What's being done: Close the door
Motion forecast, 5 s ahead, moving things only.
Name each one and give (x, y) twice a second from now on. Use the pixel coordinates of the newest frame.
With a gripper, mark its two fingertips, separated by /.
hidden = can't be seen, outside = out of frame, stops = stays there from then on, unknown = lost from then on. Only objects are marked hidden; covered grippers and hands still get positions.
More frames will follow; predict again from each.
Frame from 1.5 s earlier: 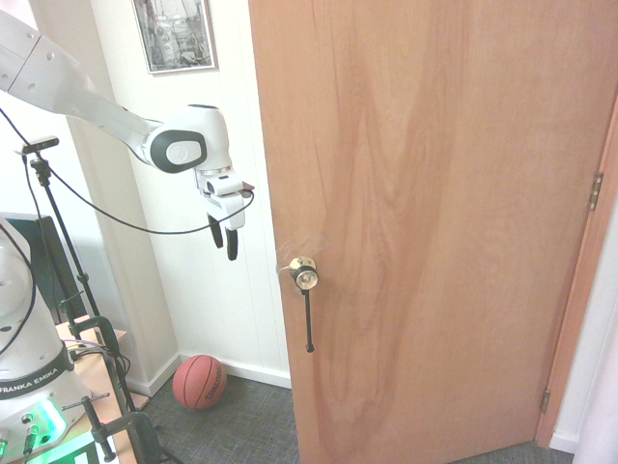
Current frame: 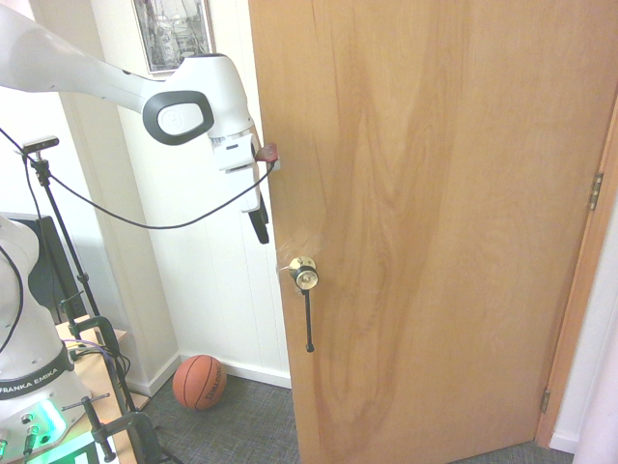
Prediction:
wooden door: (428, 222) (428, 221) (429, 219) (433, 212) (437, 203) stops
gripper: (266, 241)/(266, 223) (305, 245)/(304, 224) (304, 228)/(300, 211) (318, 207)/(310, 195) (321, 180)/(310, 171) (315, 184)/(302, 175) (301, 197)/(288, 187) (296, 191)/(286, 183) (289, 186)/(284, 182) (291, 171)/(291, 171) (303, 165)/(303, 165)

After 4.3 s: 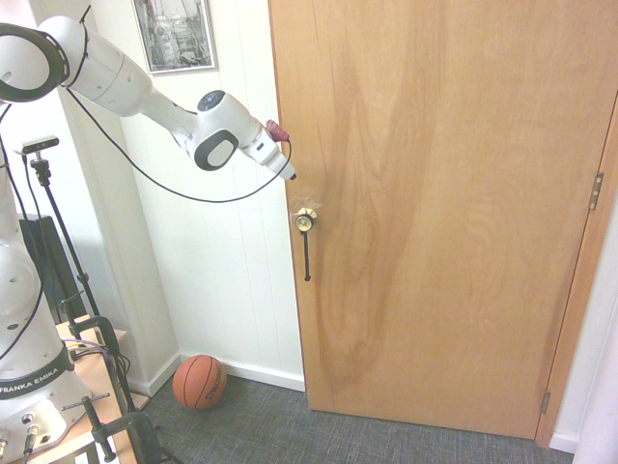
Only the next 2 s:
gripper: (294, 177)/(293, 176) (299, 163)/(299, 163) (307, 165)/(307, 165) (307, 162)/(307, 162) (317, 178)/(317, 178)

